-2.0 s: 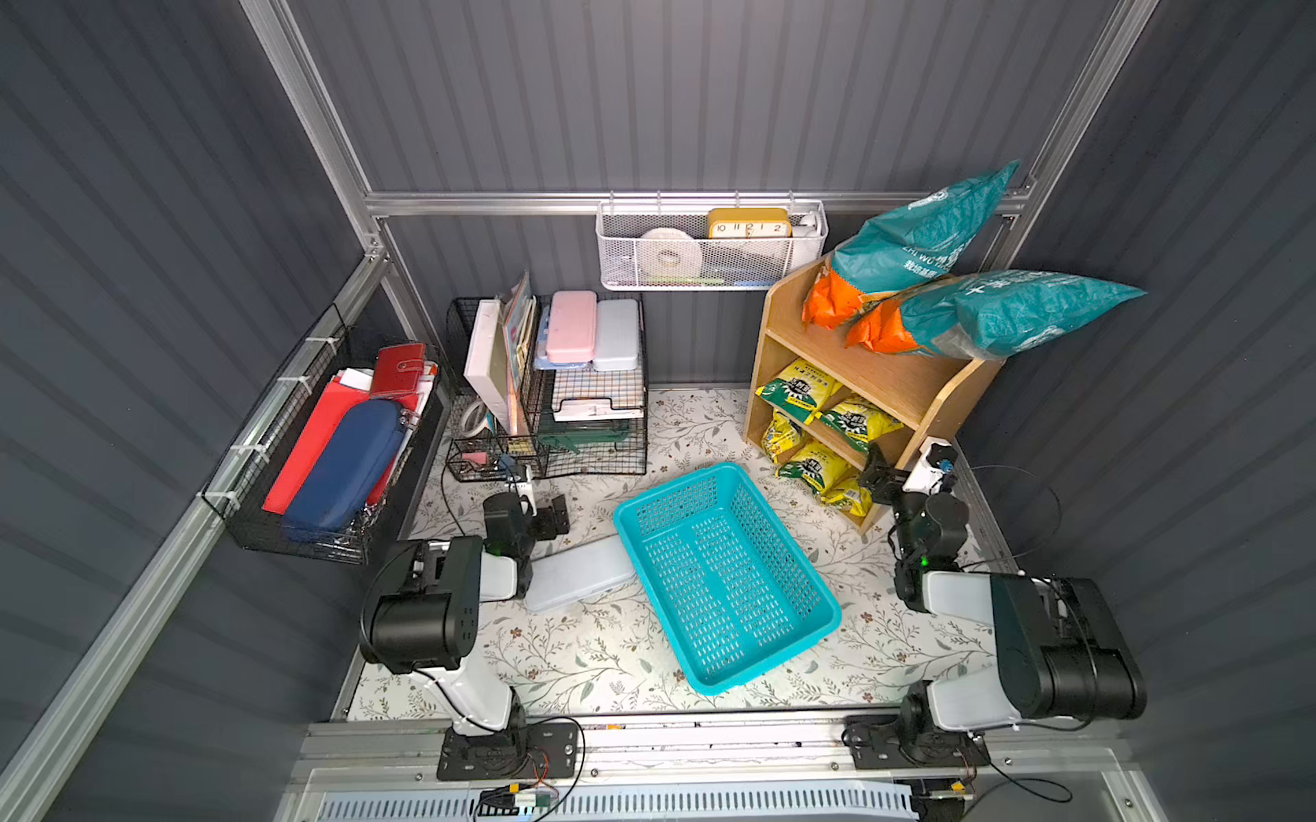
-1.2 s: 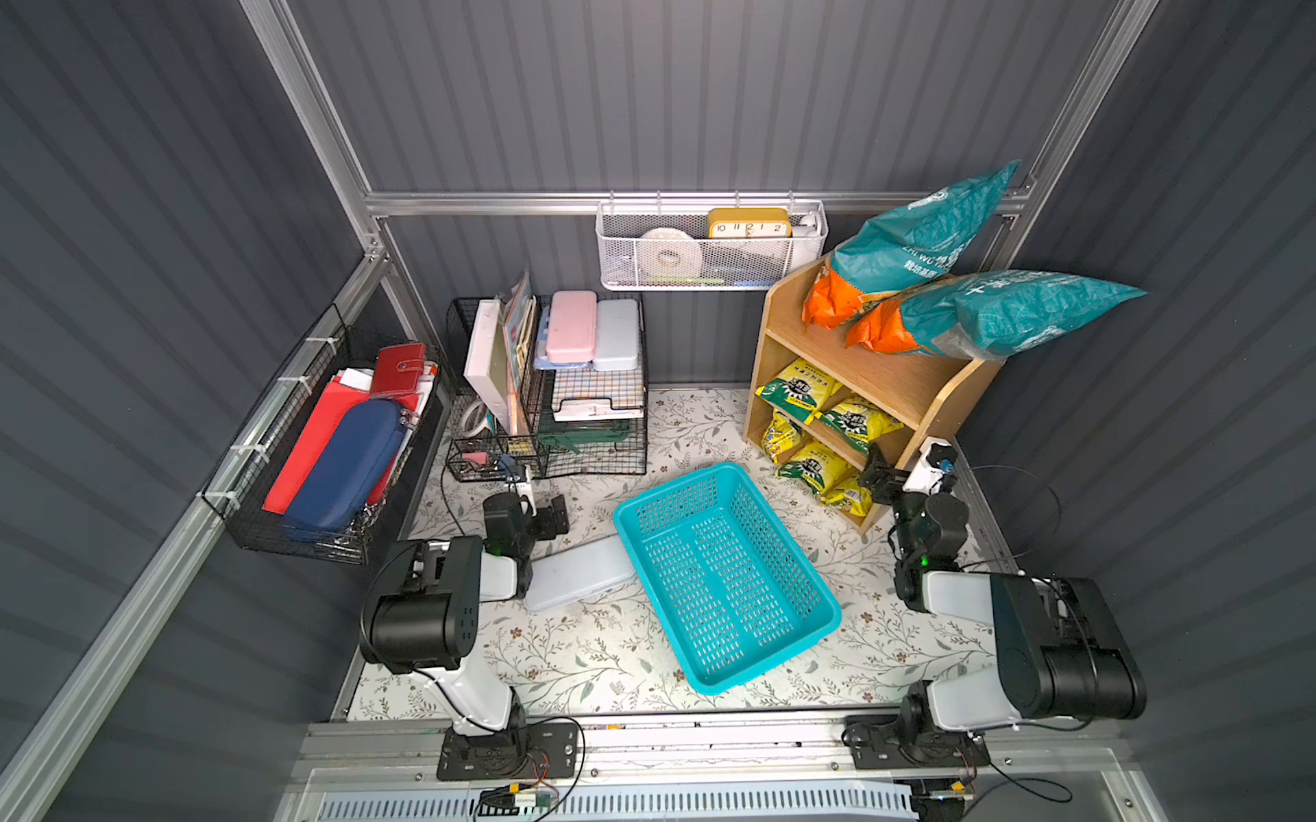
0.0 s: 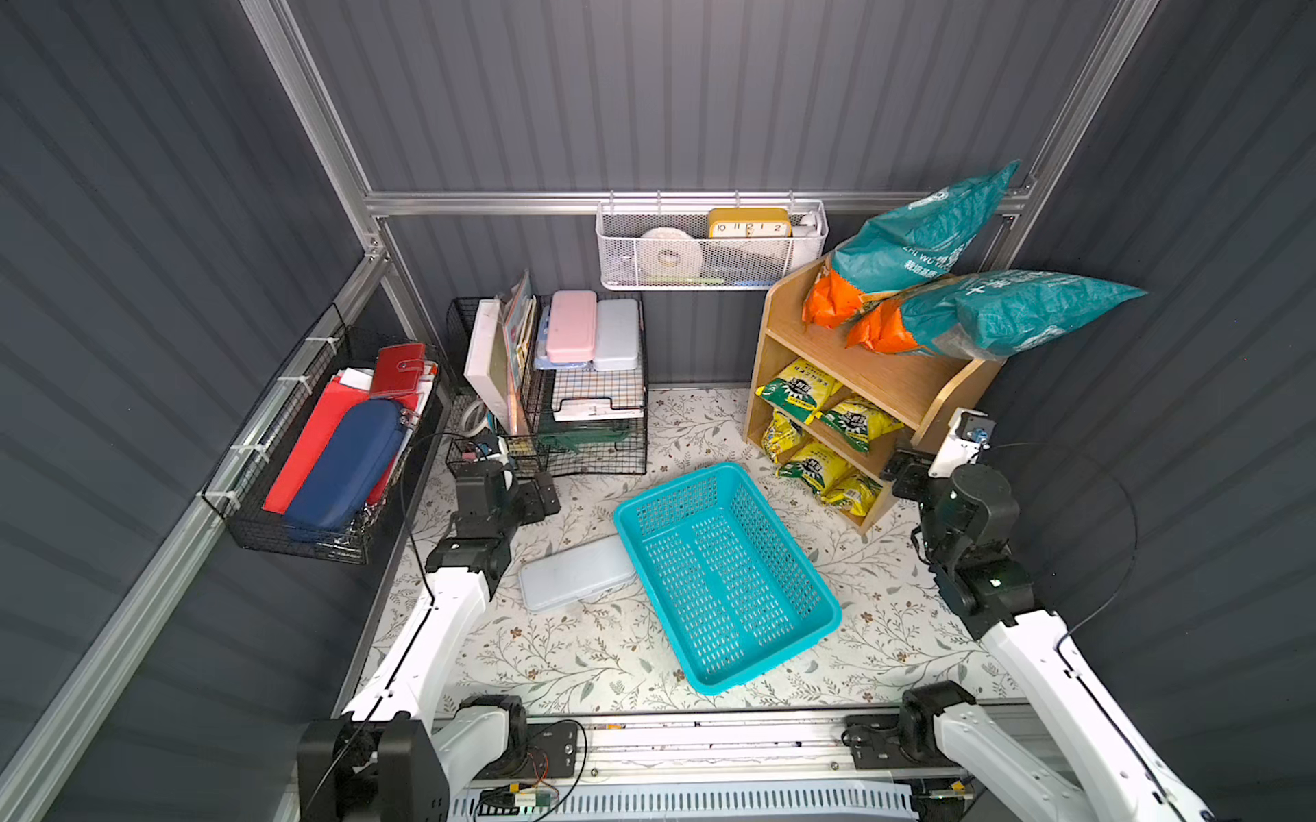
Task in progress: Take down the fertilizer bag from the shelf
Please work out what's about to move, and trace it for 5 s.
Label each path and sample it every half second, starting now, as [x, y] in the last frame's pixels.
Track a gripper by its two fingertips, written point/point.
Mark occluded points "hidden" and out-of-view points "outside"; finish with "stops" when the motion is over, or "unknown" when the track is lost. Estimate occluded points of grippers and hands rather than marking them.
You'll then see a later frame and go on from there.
teal plastic basket: [726, 575] [726, 575] [727, 576] [730, 575] [730, 566] [730, 563] [735, 560] [741, 551] [719, 556] [678, 546] [668, 540]
robot's left gripper: [499, 491]/[552, 479] [558, 493]/[607, 489] [621, 481]/[650, 490] [647, 503]/[668, 516] [642, 530]/[655, 536] [614, 593]/[636, 593] [623, 587]/[666, 581] [604, 564]/[661, 557] [566, 531]/[625, 522] [561, 536]/[620, 528] [574, 519]/[633, 517]
robot's right gripper: [900, 434]/[962, 447] [749, 442]/[798, 436] [746, 481]/[799, 483] [772, 484]/[823, 493] [771, 490]/[823, 498] [765, 506]/[818, 510] [814, 540]/[861, 549] [832, 522]/[844, 522] [790, 523]/[803, 521] [749, 513]/[760, 514] [739, 495]/[774, 498]

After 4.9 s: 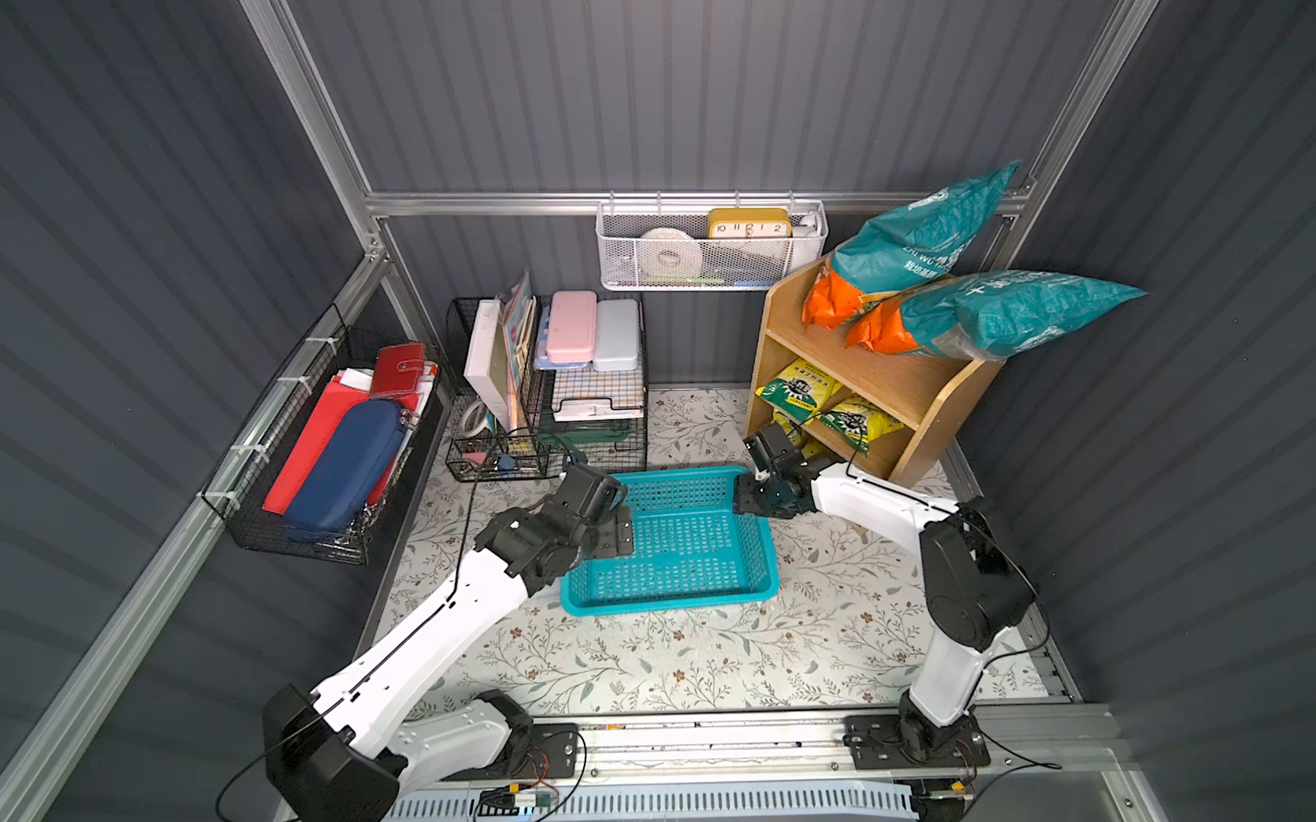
large teal and orange fertilizer bag: [987, 314] [987, 314] [987, 314] [987, 314] [971, 309] [967, 310] [947, 321] [849, 366] [820, 388] [697, 460] [644, 495]
large teal and orange fertilizer bag: [905, 247] [905, 247] [905, 247] [905, 247] [905, 245] [912, 253] [881, 294] [859, 329] stops
robot's left gripper: [564, 530]/[623, 525] [682, 429]/[732, 448] [714, 415]/[761, 438] [681, 462]/[729, 485] [669, 474]/[717, 498] [659, 488]/[707, 510] [653, 492]/[703, 510] [633, 488]/[686, 496] [605, 489]/[661, 494] [567, 498]/[624, 496] [497, 545]/[558, 529]
robot's right gripper: [734, 501]/[764, 504] [790, 474]/[840, 476] [890, 390]/[953, 405] [1003, 307]/[1069, 350] [987, 278]/[1008, 320] [993, 283]/[994, 284] [973, 275]/[974, 276] [872, 326]/[873, 326] [826, 349]/[828, 349] [715, 419]/[716, 418] [641, 469]/[642, 468]

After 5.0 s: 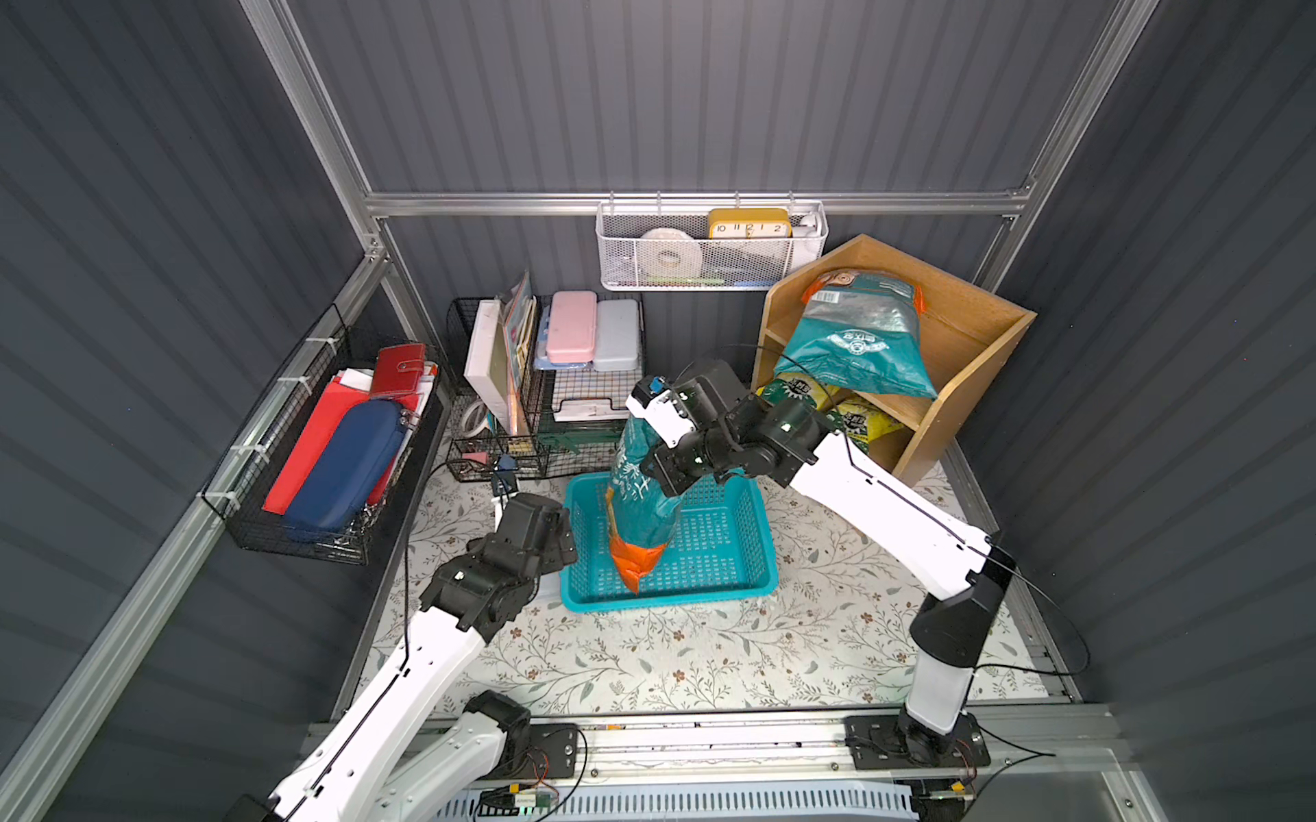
large teal and orange fertilizer bag: [644, 495] [613, 518] [588, 532] stops
large teal and orange fertilizer bag: [859, 333] [859, 333] [859, 333] [859, 333] [859, 333] [859, 333] [858, 326] [868, 316] stops
robot's left gripper: [497, 545]/[558, 529] [491, 552]/[545, 525] [471, 538]/[526, 508] [460, 527]/[515, 494] [481, 477]/[537, 452] [604, 423]/[660, 426] [608, 454]/[665, 459] [598, 457]/[656, 462] stops
robot's right gripper: [641, 469]/[642, 468] [604, 485]/[605, 484] [550, 514]/[555, 507] [539, 511]/[567, 473] [661, 373]/[705, 348] [798, 384]/[844, 398] [798, 337]/[826, 375] [832, 325]/[850, 364] [871, 315]/[880, 345] [865, 324]/[866, 325] [870, 299]/[871, 300]

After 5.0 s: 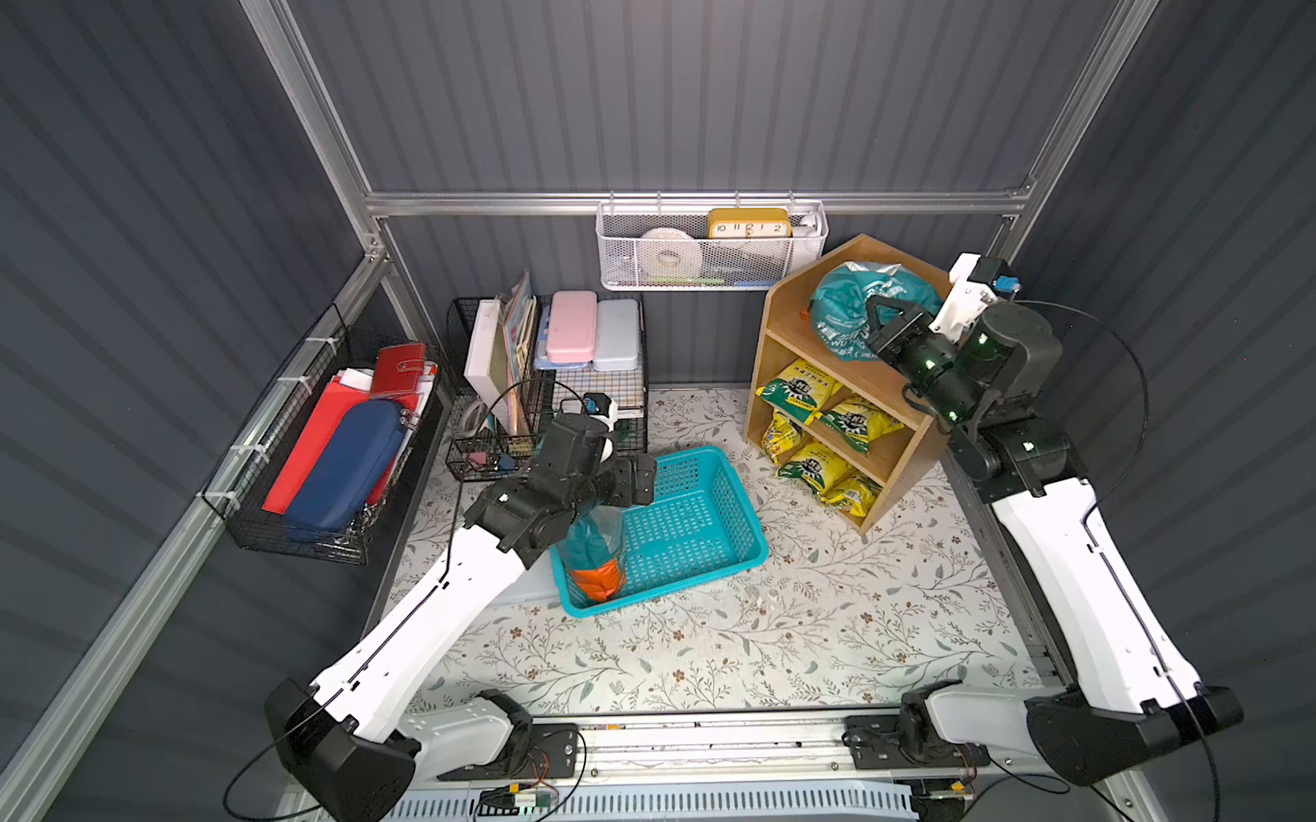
large teal and orange fertilizer bag: [872, 310] [845, 321] [746, 366] [685, 418] [664, 443] [669, 499] [661, 510] stops
robot's left gripper: [598, 462]/[655, 466] [596, 462]/[654, 466] [573, 462]/[633, 464] [545, 468]/[608, 466] [535, 465]/[599, 459] [538, 464]/[601, 459] [537, 467]/[600, 461] [536, 469]/[600, 463] [538, 471]/[601, 465] [565, 466]/[626, 465] [559, 458]/[621, 457]
robot's right gripper: [870, 299]/[871, 300] [852, 280]/[853, 281] [749, 323]/[750, 323] [687, 386]/[687, 387] [665, 407]/[665, 408] [665, 488]/[666, 487] [629, 503]/[630, 502] [611, 486]/[628, 474] [671, 422]/[707, 403] [750, 442]/[786, 423] [647, 485]/[672, 463]

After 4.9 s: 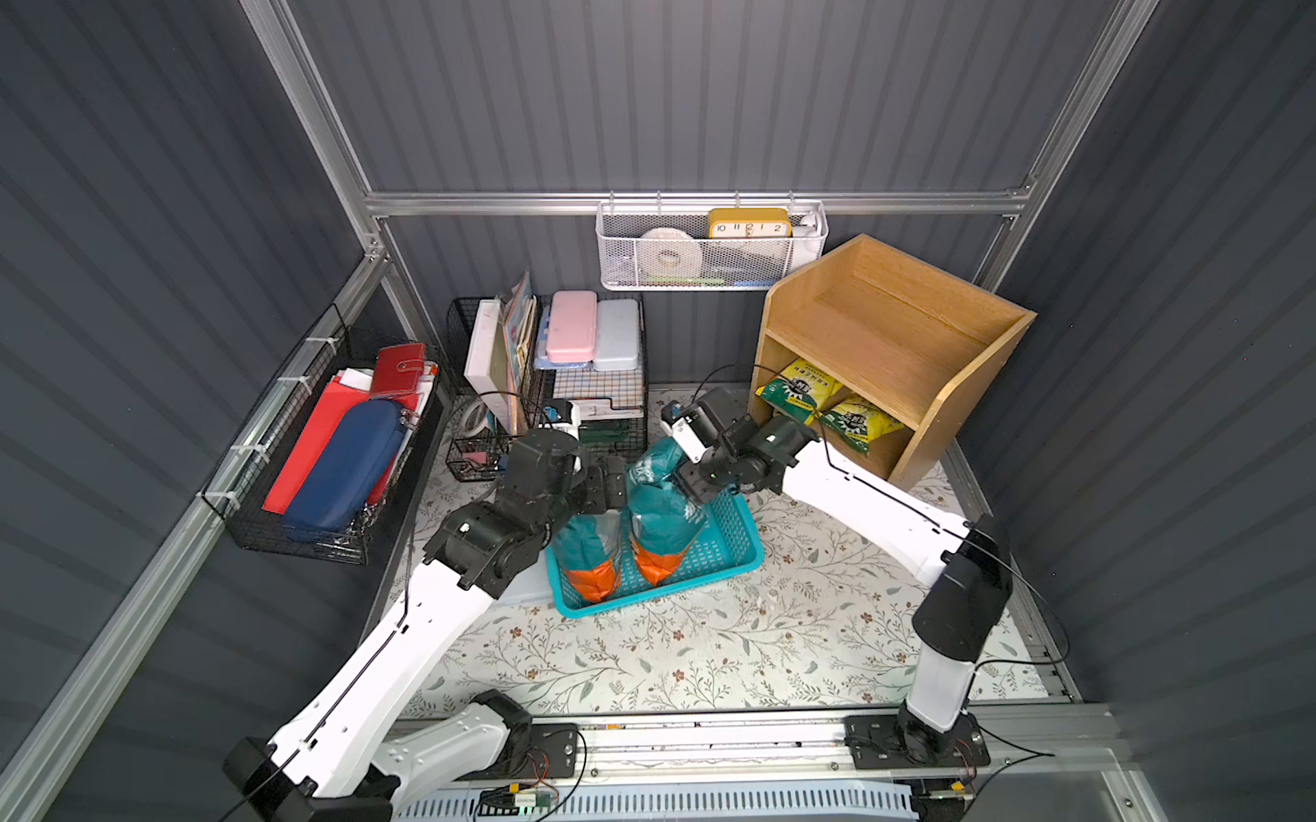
small yellow and green fertilizer bag: [859, 423] [859, 423] [859, 423] hidden hidden hidden hidden [777, 464] [735, 467] [704, 484] [709, 500]
robot's left gripper: [564, 465]/[625, 464] [551, 446]/[615, 444] [563, 449]/[625, 449] [589, 450]/[648, 451] [628, 457]/[681, 460] [627, 463]/[679, 464] [624, 462]/[677, 463] [613, 458]/[668, 459] [587, 465]/[645, 464] stops
robot's right gripper: [680, 482]/[706, 460] [593, 495]/[616, 473] [595, 494]/[621, 473] [702, 429]/[736, 410] [806, 444]/[834, 421] [834, 436]/[851, 422] [844, 434]/[845, 433] [810, 437]/[812, 436] [744, 458]/[745, 457] [708, 481]/[709, 480] [726, 491]/[727, 491]

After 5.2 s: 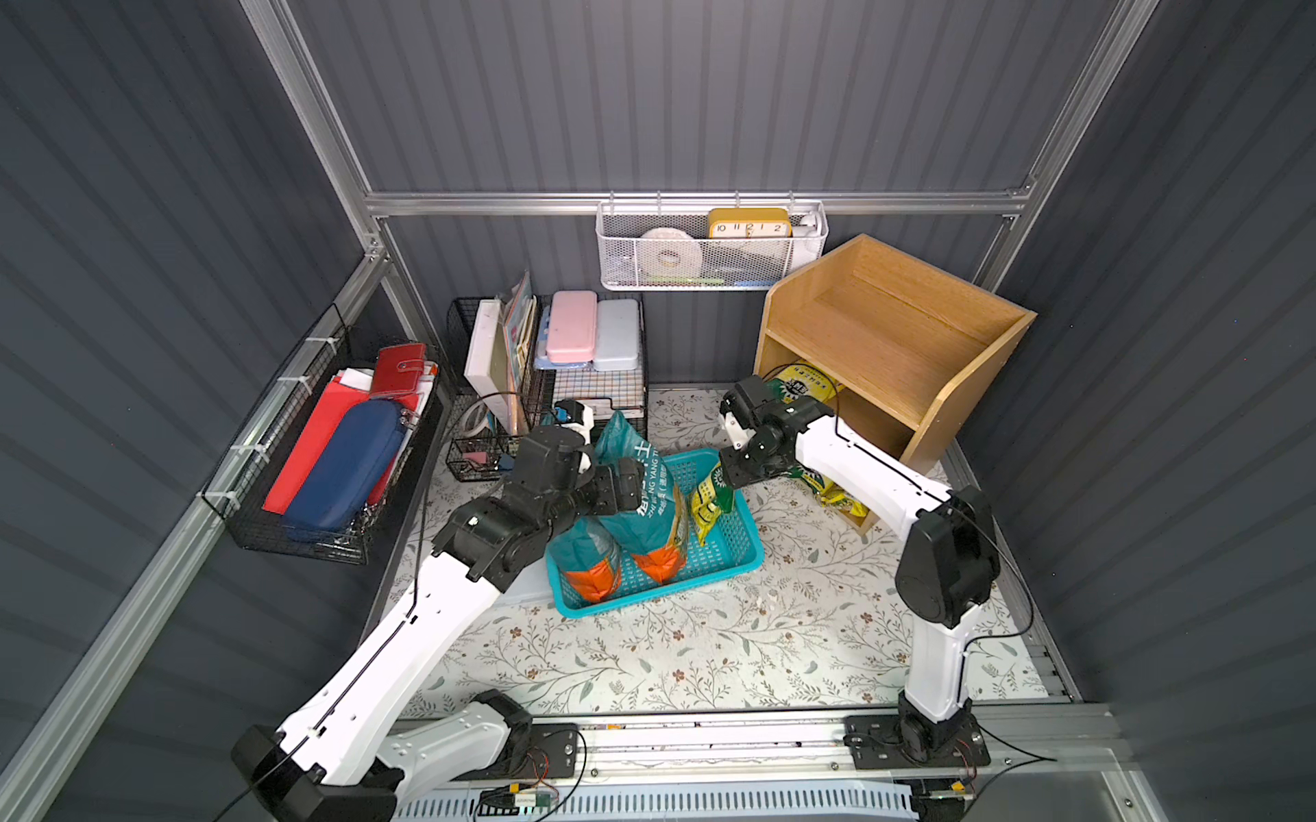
small yellow and green fertilizer bag: [798, 388] [798, 388] [798, 388] [798, 388] [798, 388] [794, 396] [783, 414] [742, 414] [707, 466] [698, 486] [697, 495]
robot's right gripper: [725, 480]/[745, 474] [757, 439]/[784, 422] [761, 437]/[780, 406] [778, 413]/[801, 382] [776, 421]/[796, 397] [781, 408]/[787, 402] [777, 410]/[784, 405] [750, 406]/[757, 404] [708, 482]/[714, 483] [698, 491]/[703, 492] [694, 481]/[717, 480]

